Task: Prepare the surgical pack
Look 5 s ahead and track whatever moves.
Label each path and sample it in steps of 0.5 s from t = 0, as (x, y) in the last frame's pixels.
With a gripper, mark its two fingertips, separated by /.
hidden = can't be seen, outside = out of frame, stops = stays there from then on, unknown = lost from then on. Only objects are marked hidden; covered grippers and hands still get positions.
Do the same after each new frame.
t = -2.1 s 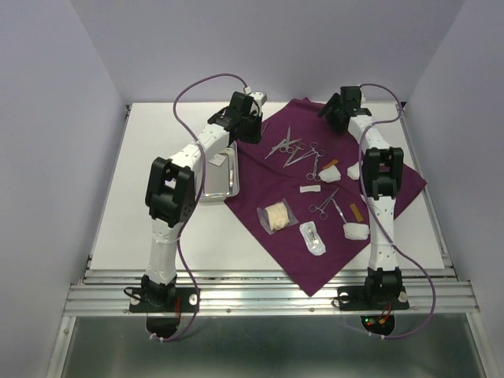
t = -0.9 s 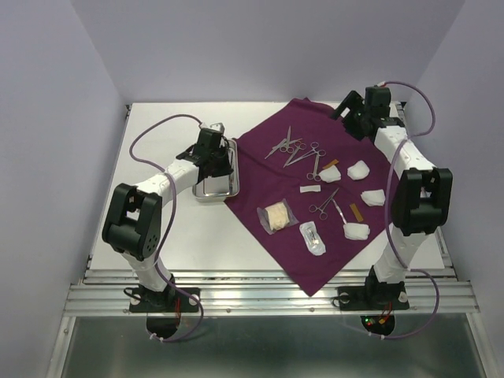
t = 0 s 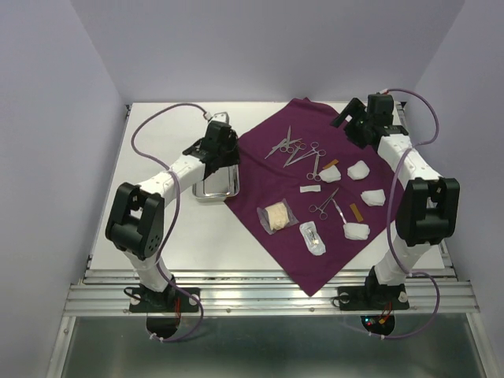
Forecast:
left gripper: (228, 165)/(239, 162) (265, 145)/(276, 148) (269, 152)/(277, 154) (271, 154)/(276, 156) (272, 154)/(275, 155) (270, 146)/(273, 147) (250, 152)/(253, 153) (241, 161)/(245, 161) (252, 155)/(257, 155) (263, 148)/(270, 149) (274, 142)/(283, 143)
right gripper: (332, 125)/(350, 143) (335, 133)/(353, 150) (335, 137)/(352, 154) (335, 138)/(352, 155) (335, 139)/(352, 155) stops

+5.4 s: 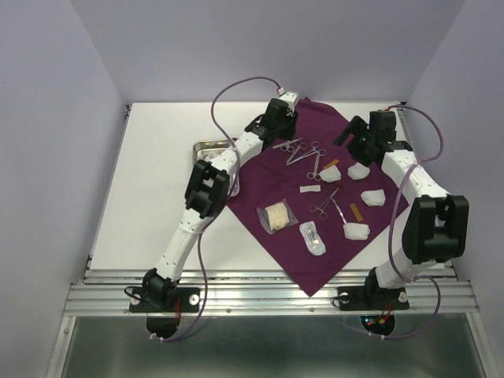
broad steel scissors: (287, 141) (287, 141) (286, 142) (284, 144) (284, 144) (284, 145) (282, 147) (279, 150) (276, 153) stops
left gripper: (283, 137)/(293, 139) (283, 145)/(291, 146) (281, 150)/(287, 150) (277, 145)/(283, 146) (281, 142)/(291, 144) (280, 149)/(289, 151) (279, 154)/(285, 155) (277, 153)/(283, 154) (273, 151)/(282, 153) (271, 155)/(281, 157) (273, 159)/(279, 159)

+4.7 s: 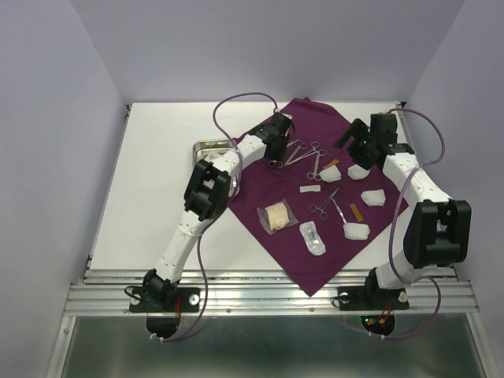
broad steel scissors: (275, 155) (274, 152) (274, 141) (240, 151) hidden hidden hidden hidden hidden hidden (206, 179)
left gripper: (272, 159)/(280, 161) (273, 156)/(279, 157) (274, 146)/(278, 147) (240, 156)/(245, 156) (231, 161)/(237, 162) (245, 158)/(252, 159) (259, 155)/(268, 157) (273, 152)/(283, 155) (284, 151)/(294, 155) (286, 157)/(295, 158) (288, 160)/(295, 161)

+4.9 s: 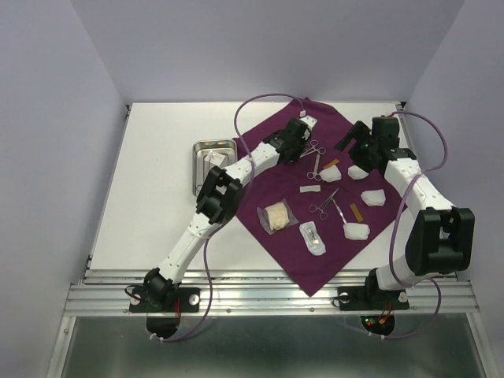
slim steel scissors: (295, 152) (293, 152) (290, 151) (287, 154) (285, 157) (285, 158) (284, 154) (267, 146) (222, 158) (217, 174) (217, 178)
left gripper: (288, 161)/(295, 161) (287, 159)/(293, 160) (286, 158)/(291, 159) (285, 157)/(291, 159) (284, 155)/(292, 158) (281, 167)/(287, 168) (281, 161)/(285, 162) (264, 152)/(269, 153) (220, 163)/(225, 163) (215, 177)/(223, 176) (217, 174)/(233, 172)

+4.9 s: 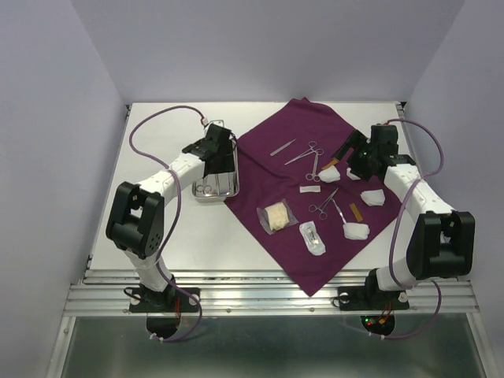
steel tray: (216, 170) (216, 170) (213, 166) (225, 158) (233, 160) stops
thin steel tweezers: (232, 173) (232, 173) (228, 173) (238, 166) (245, 168) stops
pointed steel tweezers: (230, 176) (230, 176) (226, 175) (229, 168) (233, 170) (233, 172) (233, 172) (233, 172) (235, 173) (238, 174) (242, 174)
broad steel scissors: (206, 179) (206, 179) (204, 176) (216, 169) (222, 171) stops
slim steel scissors: (217, 178) (217, 178) (215, 175) (221, 168) (224, 168) (225, 170) (225, 170) (225, 170) (227, 172) (232, 173) (233, 174)
left gripper: (214, 173)/(232, 172) (231, 176)/(241, 176) (232, 174)/(239, 174) (245, 166)/(251, 166) (252, 167)/(265, 168) (248, 158)/(266, 158) (233, 156)/(252, 156) (230, 164)/(249, 163) (228, 168)/(250, 167) (232, 176)/(253, 175) (226, 170)/(249, 170)
right gripper: (334, 158)/(352, 173) (335, 157)/(353, 173) (335, 157)/(353, 173) (335, 157)/(353, 173) (335, 157)/(353, 173) (335, 157)/(353, 173) (335, 157)/(353, 173) (335, 157)/(353, 173) (335, 157)/(353, 173) (331, 158)/(350, 174) (317, 158)/(335, 171)

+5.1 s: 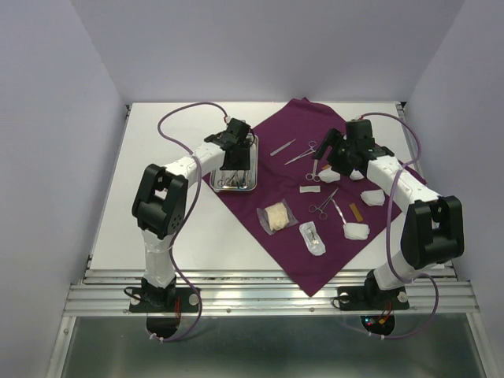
left gripper: (225, 169)/(248, 169) (224, 169)/(232, 169) (228, 174)/(235, 174) (234, 177)/(240, 177) (233, 169)/(240, 169) (233, 154)/(243, 154) (231, 155)/(241, 155) (228, 157)/(237, 156) (224, 158)/(234, 158) (221, 160)/(230, 159) (217, 161)/(227, 161)
right gripper: (314, 158)/(332, 171) (314, 158)/(332, 171) (314, 158)/(332, 171) (313, 158)/(331, 171) (310, 156)/(327, 169) (305, 154)/(320, 164) (294, 153)/(312, 163) (296, 155)/(311, 162) (299, 156)/(311, 162) (301, 157)/(311, 161) (303, 158)/(310, 161)

